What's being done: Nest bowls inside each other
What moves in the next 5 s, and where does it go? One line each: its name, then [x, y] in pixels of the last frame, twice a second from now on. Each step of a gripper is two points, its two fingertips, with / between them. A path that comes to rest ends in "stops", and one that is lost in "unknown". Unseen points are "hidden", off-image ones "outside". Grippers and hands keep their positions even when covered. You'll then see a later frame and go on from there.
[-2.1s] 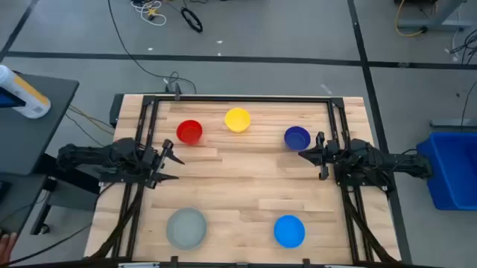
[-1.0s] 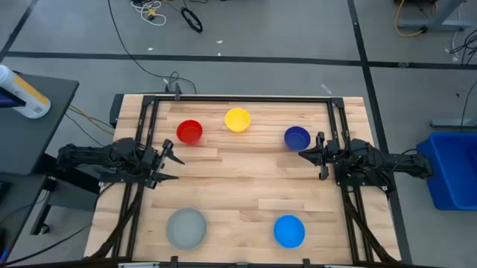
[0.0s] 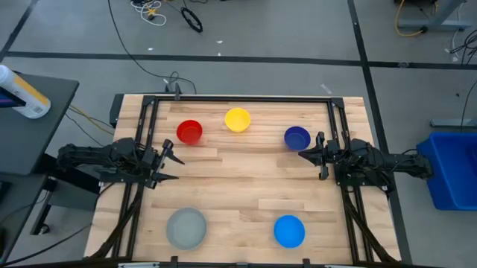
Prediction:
dark blue bowl: [297, 138] [297, 138] [297, 138] [297, 138] [297, 138] [297, 138] [297, 138] [300, 139] [300, 139] [294, 147] [288, 157]
robot's left gripper: [184, 164]/[179, 178] [184, 164]/[179, 178] [181, 161]/[177, 175] [181, 161]/[177, 175] [182, 161]/[177, 175] [186, 162]/[180, 175] [188, 145]/[190, 157] [189, 144]/[191, 155] stops
robot's right gripper: [298, 154]/[298, 153] [298, 154]/[298, 153] [298, 154]/[298, 153] [299, 151]/[299, 151] [300, 153]/[300, 152] [296, 147]/[296, 146] [293, 148]/[295, 144] [292, 154]/[296, 147] [292, 149]/[294, 147] [285, 149]/[285, 149] [275, 156]/[275, 156]

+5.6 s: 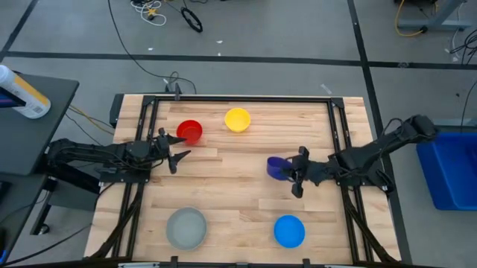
dark blue bowl: [279, 168] [283, 187] [283, 214] [265, 211] [233, 205] [200, 222] [195, 226] [191, 230] stops
robot's right gripper: [279, 172]/[279, 172] [283, 191]/[283, 191] [283, 219]/[283, 219] [265, 212]/[265, 212] [234, 213]/[234, 213] [204, 229]/[204, 229] [191, 229]/[191, 229] [195, 236]/[195, 236] [197, 237]/[197, 237] [193, 226]/[191, 217] [212, 200]/[212, 190]

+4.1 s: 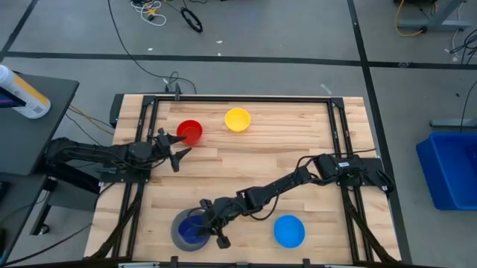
light blue bowl: [289, 232] [289, 232] [289, 232] [289, 232] [289, 232] [288, 233] [279, 236] [247, 226] [215, 222] [197, 223] [193, 228]
robot's right gripper: [197, 238]/[196, 237] [193, 222]/[192, 212] [219, 204]/[219, 193] [259, 223]/[263, 211] [286, 225]/[293, 214] [286, 225]/[291, 216] [282, 223]/[283, 220] [252, 209]/[252, 209] [210, 205]/[210, 205] [194, 204]/[194, 203] [187, 213]/[187, 213]

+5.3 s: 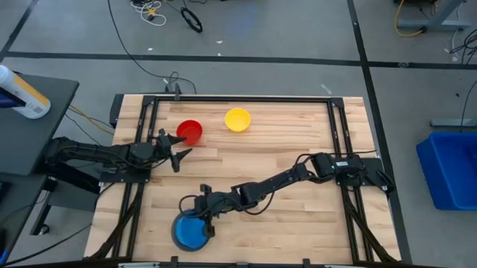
yellow bowl: [237, 120] [237, 120] [237, 120] [237, 120] [237, 120] [237, 120] [237, 120] [238, 121] [235, 120] hidden [209, 171]
robot's right gripper: [188, 216]/[188, 216] [183, 219]/[183, 219] [193, 220]/[193, 220] [194, 223]/[193, 214] [190, 210]/[190, 198] [212, 162]/[213, 152] [228, 132]/[231, 122] [234, 133]/[236, 125] [235, 135]/[235, 134] [217, 141]/[217, 141] [211, 194]/[211, 194]

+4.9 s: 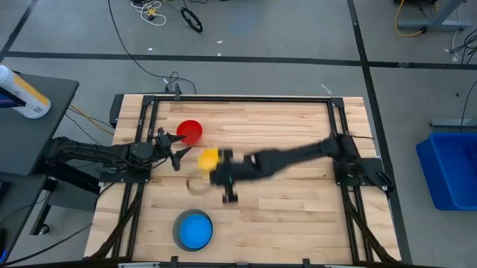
yellow bowl: [211, 160] [200, 214] [199, 223] [204, 228] [206, 229] [206, 221] stops
large grey bowl: [192, 230] [192, 230] [192, 230] [200, 229] [203, 228] [204, 223] stops
robot's right gripper: [213, 178]/[213, 178] [202, 230]/[202, 230] [202, 240]/[202, 240] [206, 243]/[206, 243] [207, 242]/[206, 234] [213, 236]/[213, 228] [209, 238]/[208, 226] [212, 227]/[211, 217] [215, 197]/[216, 190] [260, 188]/[260, 181] [291, 185]/[289, 180]

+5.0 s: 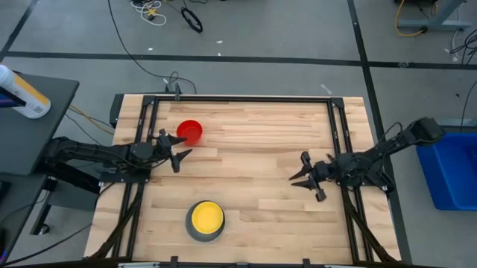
red bowl: [189, 132] [189, 132] [189, 132] [189, 132] [189, 132] [189, 132] [190, 132] [190, 130] [191, 127] [192, 140] [194, 158]
robot's left gripper: [187, 139]/[192, 150] [187, 139]/[192, 149] [187, 139]/[192, 149] [187, 139]/[192, 149] [187, 139]/[192, 149] [184, 135]/[191, 143] [196, 134]/[203, 142] [199, 131]/[206, 139] [200, 135]/[201, 136] [203, 136]/[203, 136] [198, 162]/[198, 162]
robot's right gripper: [291, 185]/[289, 180] [290, 173]/[289, 168] [300, 163]/[299, 158] [299, 145]/[300, 140] [297, 153]/[297, 148] stops

